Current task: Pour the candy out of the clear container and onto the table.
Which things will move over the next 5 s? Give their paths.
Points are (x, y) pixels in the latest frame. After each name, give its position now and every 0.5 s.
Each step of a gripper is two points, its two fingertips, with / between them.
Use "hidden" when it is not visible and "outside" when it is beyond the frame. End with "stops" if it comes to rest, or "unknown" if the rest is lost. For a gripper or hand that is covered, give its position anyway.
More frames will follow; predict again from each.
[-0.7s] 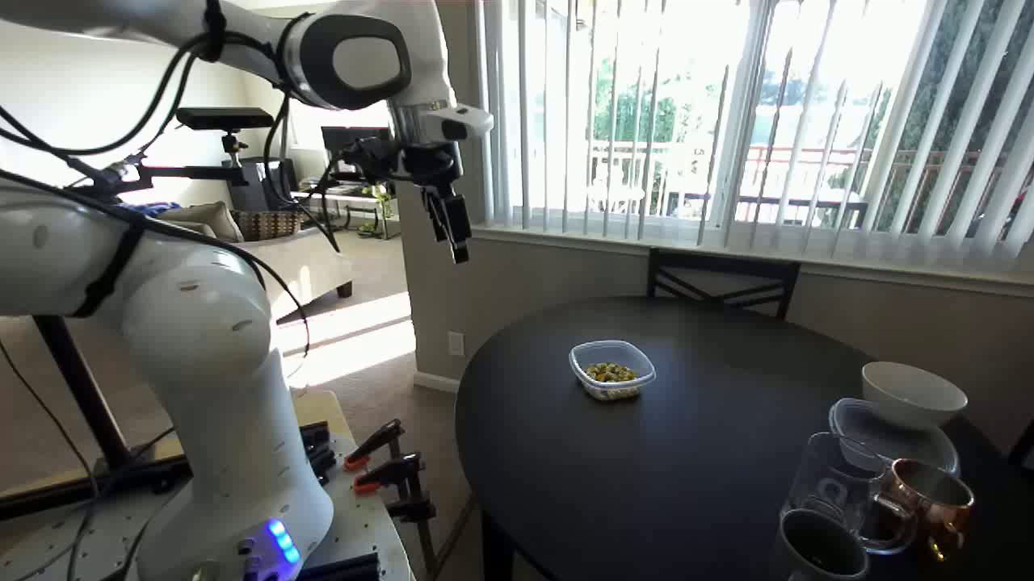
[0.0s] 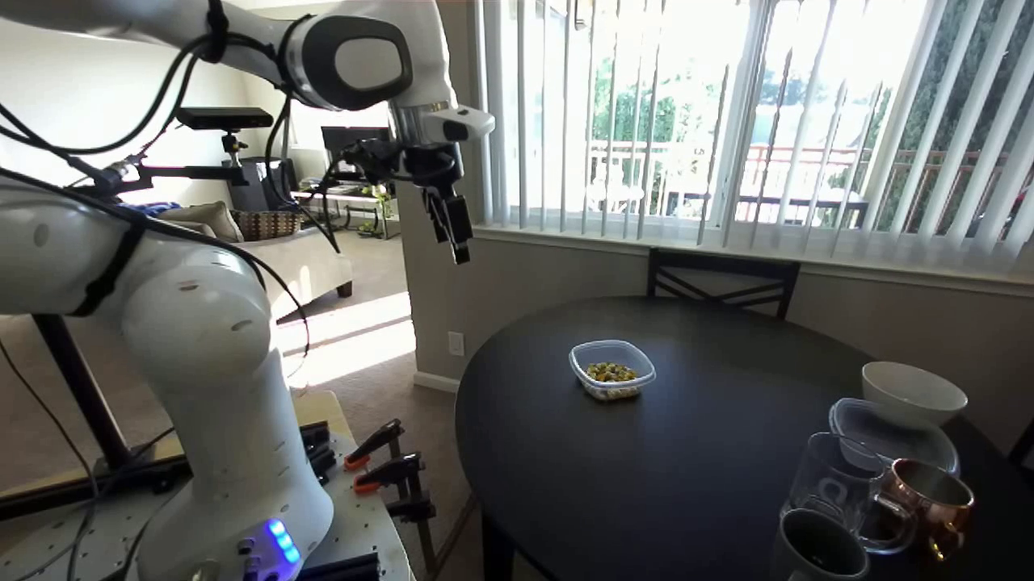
gripper: (462, 262)/(445, 243) (501, 202)/(482, 192) (539, 258)/(522, 244) (540, 295)/(526, 279) (544, 294)/(529, 278) (581, 328)/(576, 312) (606, 341)/(608, 328) (613, 351)/(610, 345) (616, 363)/(610, 359) (620, 362)/(613, 359) (639, 368)/(621, 369)

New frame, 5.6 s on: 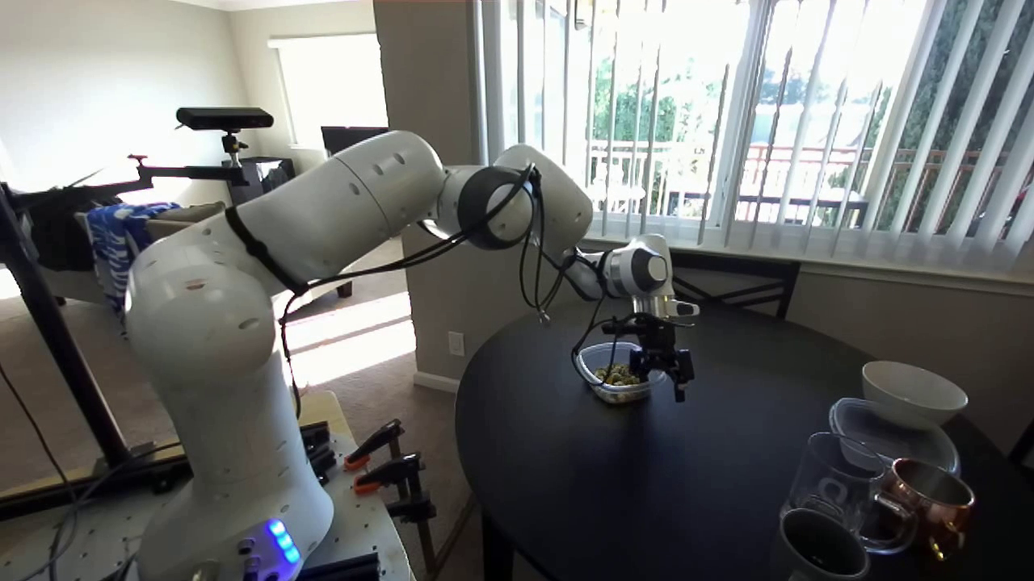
clear plastic container: (619, 371) (616, 373) (613, 376) (609, 382) (606, 389) (600, 389) (602, 383) (598, 374) (607, 369) (621, 368) (624, 368)
gold wrapped candy: (617, 381) (614, 383) (611, 385) (608, 391) (604, 397) (602, 398) (604, 394) (601, 394) (609, 397) (617, 413) (622, 433)
gripper: (679, 402)/(648, 397) (685, 416)/(649, 408) (666, 411)/(630, 404) (657, 412)/(626, 405) (647, 412)/(634, 409) (644, 400)/(638, 398) (636, 376)/(633, 376) (612, 359)/(611, 359) (607, 344)/(608, 345) (613, 337)/(615, 340) (609, 322)/(612, 326)

